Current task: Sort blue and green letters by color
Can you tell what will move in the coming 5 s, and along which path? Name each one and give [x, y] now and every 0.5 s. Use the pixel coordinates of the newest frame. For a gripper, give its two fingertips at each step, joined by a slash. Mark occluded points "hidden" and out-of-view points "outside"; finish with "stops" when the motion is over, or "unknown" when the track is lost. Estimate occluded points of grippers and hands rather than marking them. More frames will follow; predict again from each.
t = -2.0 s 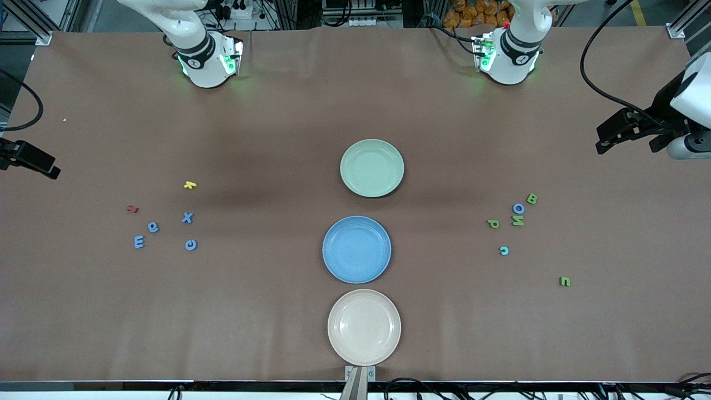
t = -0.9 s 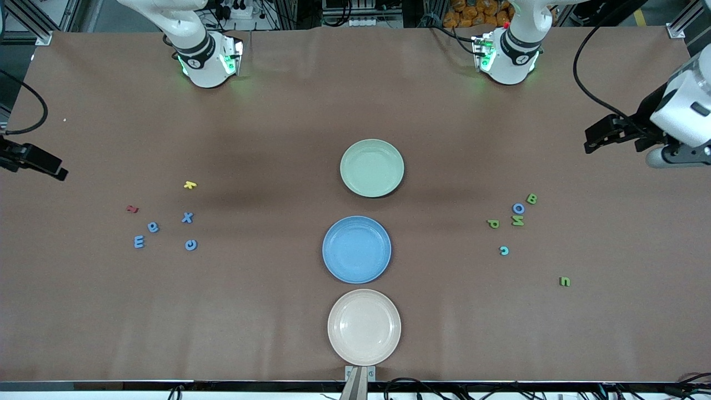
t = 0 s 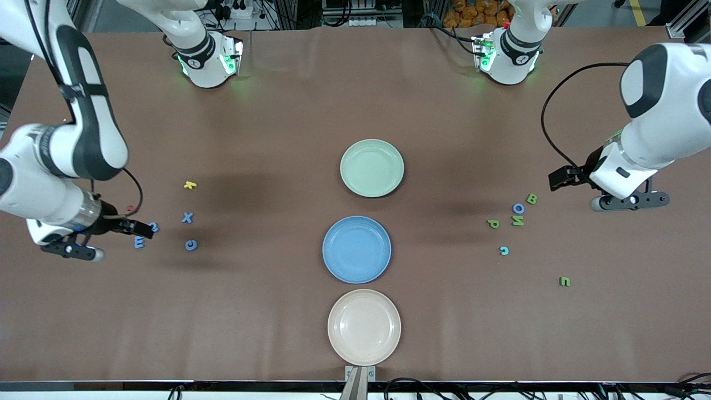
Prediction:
blue letter O: [191, 244] [191, 244] hidden hidden hidden hidden [262, 250] hidden [340, 238] stops
robot's left gripper: [552, 189]/[589, 186] [538, 202]/[572, 199] [526, 208]/[557, 206] [519, 208]/[549, 206] [516, 216]/[545, 215] [507, 219]/[533, 219] [505, 221]/[530, 220] [504, 221]/[528, 221] [505, 221]/[527, 220] [506, 221]/[524, 220] [511, 224]/[521, 223]
robot's right gripper: [121, 230]/[151, 236] [153, 241]/[180, 248] [172, 244]/[198, 250] [182, 244]/[199, 248] [189, 245]/[198, 248] [202, 250]/[212, 253] [246, 252]/[257, 254] [302, 244]/[313, 244] [333, 246]/[344, 245] [325, 244]/[352, 244] [311, 239]/[339, 241]

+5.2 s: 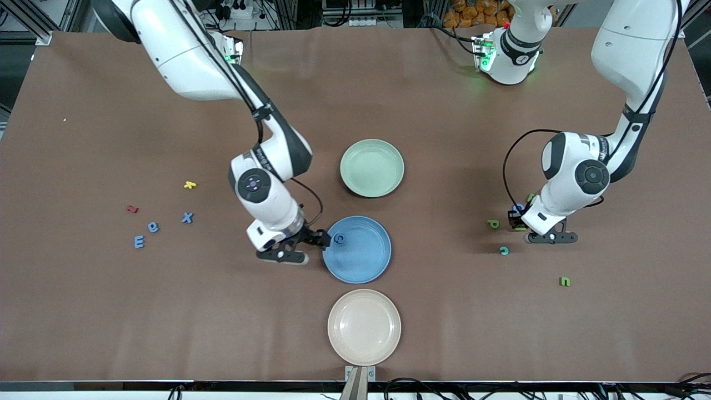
green letter N: [520, 226] [516, 223] [479, 212] [427, 192] hidden hidden hidden [361, 157] stops
robot's left gripper: [514, 226]/[524, 226] [509, 223]/[521, 224] [472, 212]/[483, 212] [426, 192]/[436, 190] [382, 171]/[393, 168] [366, 161]/[377, 158] [370, 170]/[395, 161] [421, 194]/[454, 188] [486, 213]/[522, 213] [496, 213]/[528, 216] [484, 208]/[514, 212]
robot's right gripper: [295, 245]/[324, 247] [227, 261]/[257, 264] [163, 254]/[194, 259] [142, 250]/[173, 254] [155, 228]/[183, 231] [167, 218]/[193, 221] [180, 220]/[191, 221] [184, 222]/[193, 223] [203, 231]/[212, 233] [260, 239]/[269, 241] [306, 244]/[315, 245]

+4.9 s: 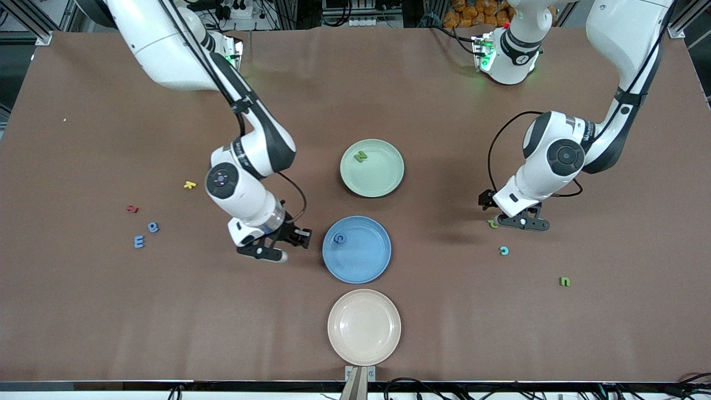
robot's left gripper: [485, 208]/[515, 212] [479, 213]/[509, 218] [488, 218]/[517, 224] [485, 218]/[513, 224] [482, 219]/[509, 225] [483, 220]/[505, 225] [489, 223]/[500, 226] [489, 226]/[501, 228] [481, 227]/[493, 230] [438, 215]/[450, 216] [396, 196]/[408, 195]
robot's right gripper: [298, 244]/[308, 245] [336, 247]/[345, 247] [331, 247]/[356, 248] [305, 247]/[333, 251] [248, 250]/[277, 249] [185, 253]/[213, 252] [138, 247]/[165, 251] [127, 228]/[152, 234] [136, 221]/[161, 227] [143, 222]/[161, 226] [149, 224]/[157, 226]

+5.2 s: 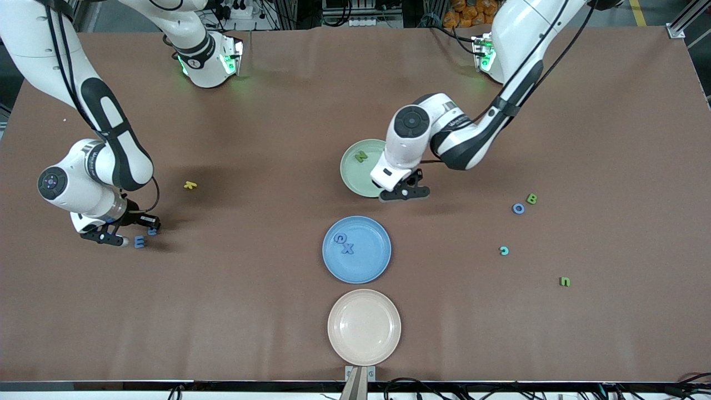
blue letter G: [152, 230] [178, 238] [203, 247] [257, 248] [306, 245] [336, 241] [355, 239] stops
robot's left gripper: [387, 188]/[399, 187] [375, 175]/[388, 173] [373, 185]/[401, 178] [419, 205]/[451, 204] [474, 210]/[507, 214] [511, 199]/[544, 206] [518, 187]/[550, 193] [520, 186]/[550, 192] [522, 187]/[552, 192] [544, 187]/[573, 194] [540, 184]/[568, 193]
robot's right gripper: [150, 224]/[157, 226] [158, 229]/[166, 230] [193, 241]/[200, 243] [257, 242]/[265, 244] [309, 241]/[318, 242] [344, 230]/[354, 229] [336, 230]/[365, 228] [299, 246]/[327, 246] [222, 255]/[250, 253] [145, 249]/[177, 245] [103, 243]/[135, 238]

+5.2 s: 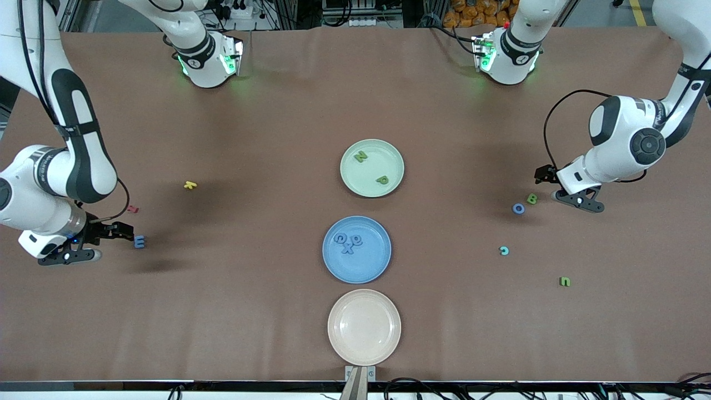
blue letter E: [139, 241] [139, 241] [139, 241] [139, 242] [158, 246] [197, 252] [240, 253] [286, 248] [333, 243] [347, 245] [357, 248]
green letter B: [532, 199] [532, 199] [532, 199] [532, 199] [532, 199] [532, 199] [532, 199] [530, 201] [529, 203] [524, 205] [519, 207]
robot's left gripper: [538, 182]/[566, 191] [529, 182]/[557, 192] [527, 184]/[552, 193] [529, 186]/[553, 195] [526, 187]/[548, 195] [524, 189]/[543, 197] [524, 190]/[541, 197] [527, 193]/[537, 198] [526, 199]/[534, 202] [540, 209]/[548, 212] [523, 208]/[532, 211]
robot's right gripper: [99, 242]/[131, 238] [113, 245]/[143, 241] [125, 245]/[148, 242] [133, 243]/[141, 242] [148, 246]/[156, 246] [194, 253]/[202, 254] [240, 254]/[248, 256] [291, 251]/[299, 252] [331, 244]/[339, 244] [341, 240]/[359, 239] [311, 248]/[340, 249]

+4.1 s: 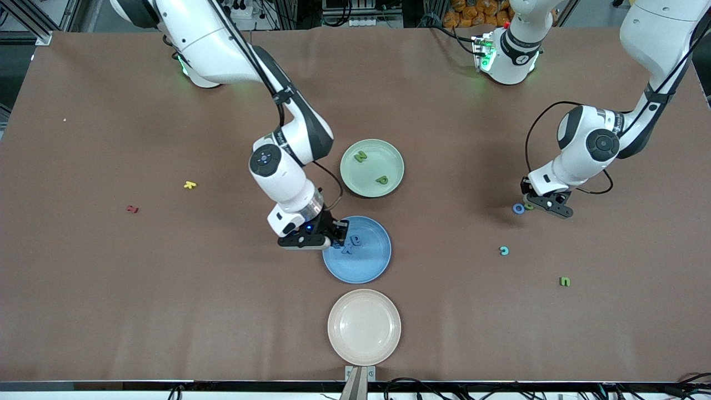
blue letter E: [339, 242] [348, 245] [358, 249] stops
green letter B: [529, 203] [523, 205] [518, 208] [470, 198] hidden hidden hidden hidden [371, 173] stops
robot's left gripper: [528, 200]/[535, 203] [538, 209]/[546, 212] [519, 207]/[527, 210] [467, 194]/[475, 194] [422, 179]/[430, 178] [375, 164]/[383, 163] [365, 171]/[382, 168] [403, 195]/[433, 192] [463, 218]/[495, 219] [506, 234]/[539, 232] [542, 242]/[575, 247]
robot's right gripper: [335, 243]/[343, 243] [339, 241]/[359, 239] [303, 251]/[332, 251] [216, 261]/[246, 261] [150, 256]/[181, 256] [92, 236]/[127, 237] [33, 188]/[74, 189] outside/[26, 156] outside/[38, 153] [23, 157]/[69, 156] [24, 159]/[71, 158]

